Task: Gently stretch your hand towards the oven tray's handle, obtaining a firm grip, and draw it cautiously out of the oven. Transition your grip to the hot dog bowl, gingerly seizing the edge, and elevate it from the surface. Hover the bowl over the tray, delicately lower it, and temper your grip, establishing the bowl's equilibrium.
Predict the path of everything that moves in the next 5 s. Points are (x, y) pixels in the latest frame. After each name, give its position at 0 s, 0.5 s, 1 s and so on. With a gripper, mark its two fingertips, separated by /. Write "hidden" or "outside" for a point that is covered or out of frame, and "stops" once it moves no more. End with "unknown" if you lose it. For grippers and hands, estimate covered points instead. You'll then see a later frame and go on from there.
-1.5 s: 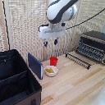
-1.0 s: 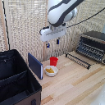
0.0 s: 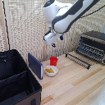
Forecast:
gripper: (62, 40)/(55, 45) (66, 39)/(60, 46) (70, 39)/(65, 46) (74, 39)/(70, 47) (80, 39)/(77, 47) (84, 41)/(80, 48) (86, 42)/(82, 49) (91, 44)/(86, 50) (92, 46)/(88, 52) (93, 47)/(88, 53) (92, 48)/(90, 51)

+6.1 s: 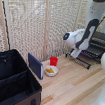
ribbed metal oven tray: (92, 48) (90, 49) stops
gripper: (85, 52)/(85, 52) (82, 54)/(81, 55) (82, 51)/(79, 55) (81, 44)/(76, 51) (82, 40)/(75, 46) (82, 38)/(74, 44) (79, 39)/(70, 43) (73, 43)/(63, 45) (66, 50)/(56, 51) (65, 58)/(55, 59) (63, 65)/(54, 65)

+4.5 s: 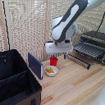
white bowl with hot dog: (51, 71) (51, 71) (51, 71) (51, 71) (52, 71) (53, 70) (52, 69) (50, 65) (48, 55) (48, 43) (50, 32)
gripper: (65, 58)/(55, 59) (63, 65)/(54, 65) (65, 68)/(55, 68) (66, 70)/(56, 71) (65, 71)/(57, 71) (61, 71)/(59, 71) (60, 69)/(59, 69) (57, 63)/(57, 63) (54, 56)/(53, 56) (53, 44)/(52, 44) (55, 32)/(55, 32)

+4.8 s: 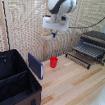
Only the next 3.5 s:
white bowl with hot dog: (47, 36) (53, 27) (63, 21) (70, 25) (78, 29) (83, 34) (86, 41) (88, 46)
gripper: (54, 37)/(53, 37) (60, 27)/(59, 27) (68, 22)/(68, 22) (78, 24)/(77, 24) (85, 29)/(85, 29) (89, 35)/(89, 35) (91, 42)/(91, 42) (95, 47)/(94, 47)

